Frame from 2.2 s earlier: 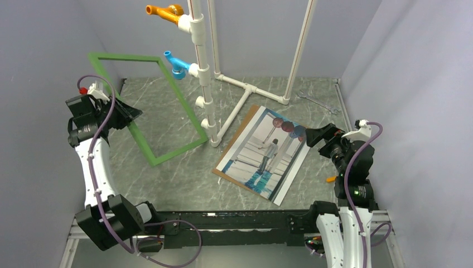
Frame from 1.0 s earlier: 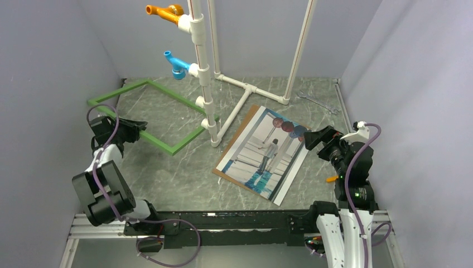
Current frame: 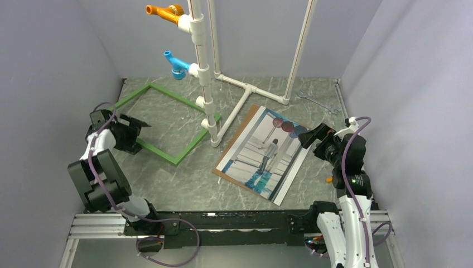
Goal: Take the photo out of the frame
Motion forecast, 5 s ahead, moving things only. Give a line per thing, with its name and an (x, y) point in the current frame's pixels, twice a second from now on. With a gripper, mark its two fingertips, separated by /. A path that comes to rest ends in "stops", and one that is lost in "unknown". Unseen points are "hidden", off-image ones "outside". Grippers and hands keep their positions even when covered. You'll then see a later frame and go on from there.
robot's left gripper: (144, 146)/(150, 127) (148, 152)/(156, 133) (153, 144)/(164, 127) (187, 146)/(201, 143) (238, 165)/(254, 175) (251, 165)/(268, 178) (258, 166)/(272, 180) (261, 174)/(274, 187) (263, 175)/(277, 189) (266, 181)/(278, 200) (263, 179)/(275, 198)
robot's right gripper: (300, 135)/(317, 144) (299, 136)/(316, 146) (298, 137)/(314, 147) (294, 146)/(310, 157) (291, 158)/(305, 170) (289, 163)/(300, 175) (288, 162)/(298, 174) stops

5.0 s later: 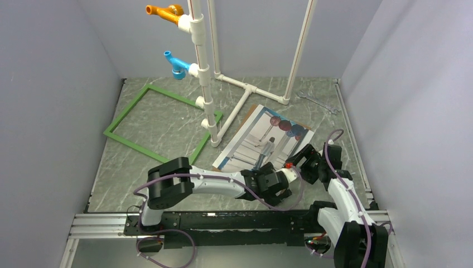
robot's left gripper: (262, 179)/(274, 197) (244, 161)/(261, 171) (244, 163)/(261, 171) (247, 164)/(263, 173) (258, 168)/(273, 183) (264, 181)/(276, 201) (259, 185)/(268, 204) (259, 188)/(264, 197) (258, 184)/(263, 192) stops
robot's right gripper: (288, 160)/(299, 173) (306, 144)/(314, 159) (307, 134)/(310, 147) (305, 134)/(307, 143) (305, 138)/(305, 138) (305, 139)/(305, 139) (305, 139)/(305, 140) (304, 140)/(304, 141) (303, 140)/(304, 145) (301, 145)/(302, 150) (287, 165)/(290, 168)

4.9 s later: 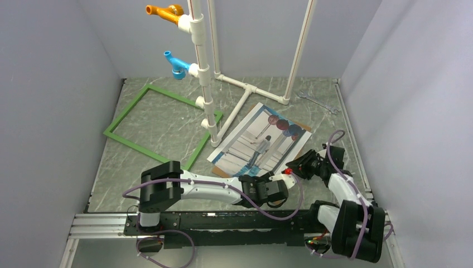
photo of person with balloons: (260, 146) (260, 146) (260, 146) (260, 146) (260, 146) (260, 145) (261, 146) (272, 146) (292, 146) (302, 140) (294, 122)
robot's left gripper: (259, 182)/(263, 189) (259, 182)/(263, 188) (259, 182)/(263, 188) (259, 183)/(263, 188) (260, 182)/(263, 188) (255, 177)/(265, 193) (255, 171)/(269, 190) (248, 168)/(263, 185) (245, 167)/(260, 184) (227, 148)/(245, 163) (208, 146)/(228, 159)
robot's right gripper: (287, 164)/(289, 167) (287, 171)/(289, 176) (280, 177)/(283, 181) (276, 172)/(277, 177) (276, 164)/(277, 167) (274, 161)/(274, 161) (277, 158)/(277, 159) (279, 164)/(280, 165) (289, 166)/(289, 167) (321, 139)/(321, 139) (298, 107)/(298, 108)

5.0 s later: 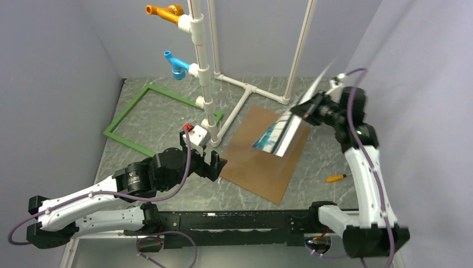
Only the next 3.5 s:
photo of person with balloons: (293, 120) (277, 124) (269, 145) (268, 147) (264, 146) stops
robot's left gripper: (207, 146)/(227, 160) (202, 149)/(222, 161) (210, 152)/(229, 164) (211, 152)/(231, 165) (213, 152)/(233, 165) (209, 149)/(230, 162) (156, 134)/(176, 143) (100, 138)/(114, 146)
robot's right gripper: (291, 109)/(291, 109) (279, 111)/(279, 111) (283, 162)/(283, 162) (284, 155)/(290, 162) (287, 150)/(299, 156) (260, 152)/(278, 152) (284, 131)/(305, 127) (331, 138)/(353, 136)

